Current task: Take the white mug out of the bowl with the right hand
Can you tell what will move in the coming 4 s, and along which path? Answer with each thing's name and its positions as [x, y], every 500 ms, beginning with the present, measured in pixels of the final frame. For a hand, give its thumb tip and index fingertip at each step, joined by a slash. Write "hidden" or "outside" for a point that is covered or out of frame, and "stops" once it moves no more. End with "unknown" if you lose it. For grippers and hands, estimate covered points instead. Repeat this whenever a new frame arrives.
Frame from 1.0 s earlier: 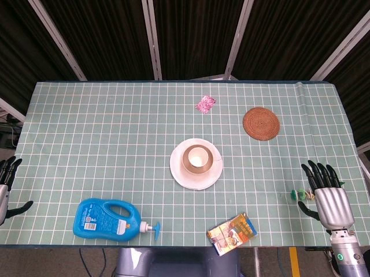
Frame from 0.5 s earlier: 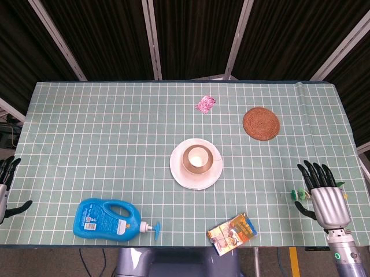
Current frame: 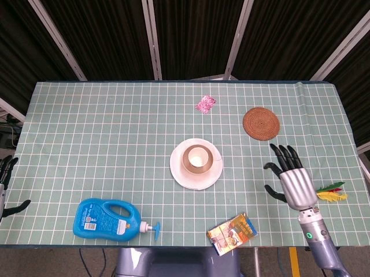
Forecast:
white mug: [198, 158] [198, 158] [198, 158] [198, 158] [196, 158] [206, 153] [252, 144] [268, 156] [269, 158]
right robot hand: [265, 185]/[264, 167] [215, 178]/[212, 162] [197, 173]/[194, 160] [199, 168]/[198, 162] [199, 168]/[198, 165] [210, 160]/[210, 158] [256, 152]/[255, 149] [272, 163]/[272, 157] [272, 172]/[275, 147]

